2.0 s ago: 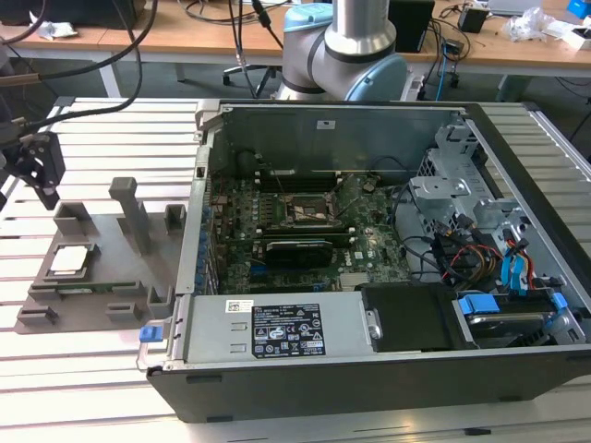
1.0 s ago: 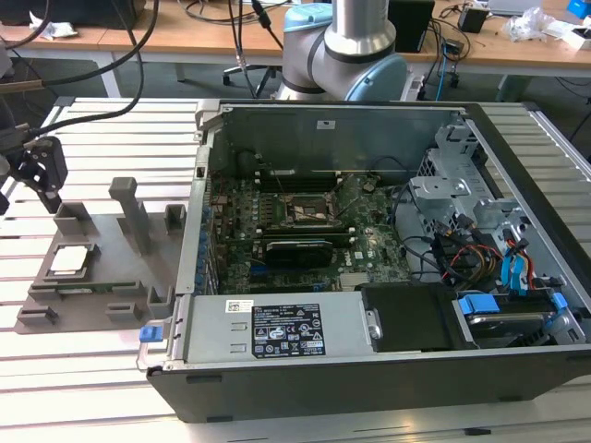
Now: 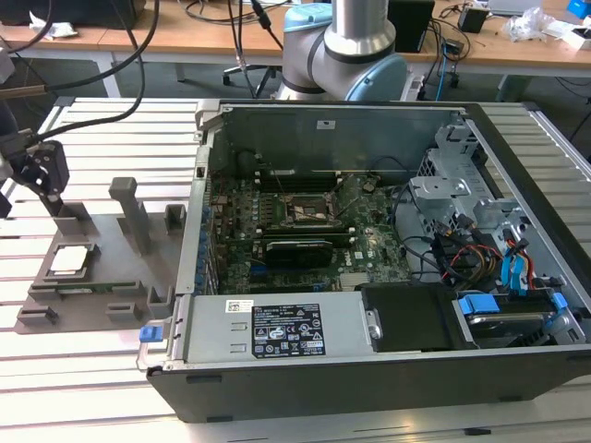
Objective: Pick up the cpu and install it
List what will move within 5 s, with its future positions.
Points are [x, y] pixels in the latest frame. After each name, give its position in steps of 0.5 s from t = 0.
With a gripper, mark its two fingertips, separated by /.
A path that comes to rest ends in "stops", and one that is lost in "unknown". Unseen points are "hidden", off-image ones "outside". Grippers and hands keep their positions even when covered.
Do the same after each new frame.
gripper: [57, 213]/[10, 215] [58, 216]/[12, 217] [63, 223]/[18, 225] [65, 226]/[20, 227] [66, 227]/[21, 229] [67, 229]/[23, 230] [68, 230]/[24, 232] [69, 232]/[25, 233] [70, 233]/[26, 235] stops

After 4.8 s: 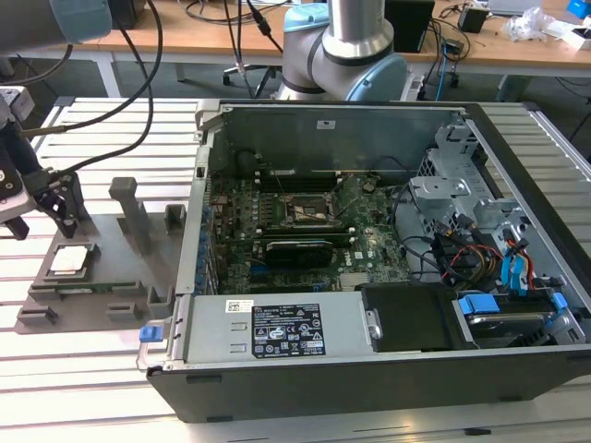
gripper: [71, 235]/[28, 237] [72, 237]/[30, 239] [73, 238]/[31, 240] [74, 240]/[32, 241] [75, 241]/[33, 243] [76, 242]/[34, 244] [77, 244]/[35, 246] [78, 245]/[36, 247] [79, 247]/[37, 248] stops

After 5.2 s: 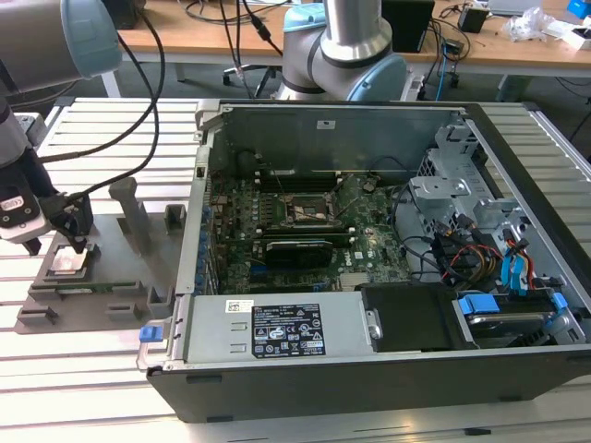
gripper: [81, 250]/[40, 252] [82, 252]/[41, 253] [83, 253]/[42, 255] [84, 254]/[44, 256] [85, 256]/[45, 257] [85, 257]/[46, 259] [86, 259]/[47, 261] [87, 261]/[47, 262] [85, 256]/[45, 258] stops

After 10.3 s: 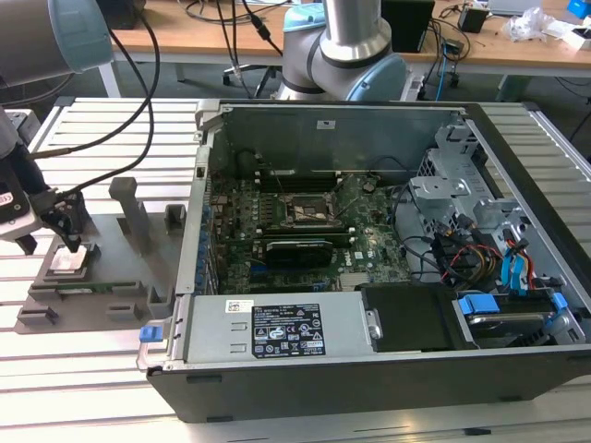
gripper: [74, 250]/[38, 251] [80, 250]/[40, 252] [86, 256]/[47, 258] [91, 259]/[52, 261] [92, 261]/[53, 263] stops

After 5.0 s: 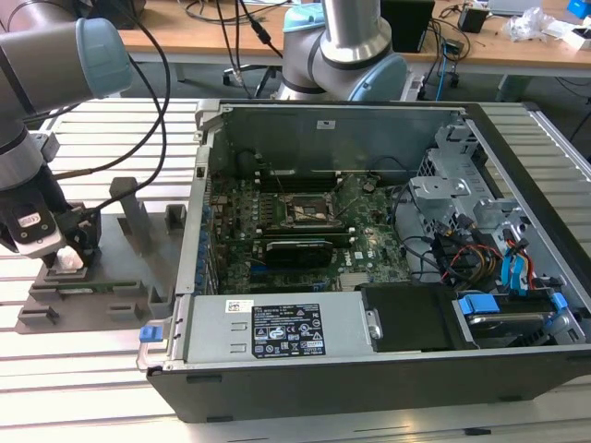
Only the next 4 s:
silver square CPU: [68, 259] [68, 258] [67, 257] [65, 252] [63, 248] [60, 244] [58, 240] [55, 237] [53, 234]
gripper: [89, 262]/[57, 264] [88, 262]/[57, 264] [88, 260]/[56, 262] [86, 258]/[54, 260] [83, 253]/[50, 255] [80, 249]/[47, 251] [78, 246]/[44, 248] [76, 243]/[42, 245] [74, 239]/[39, 241]

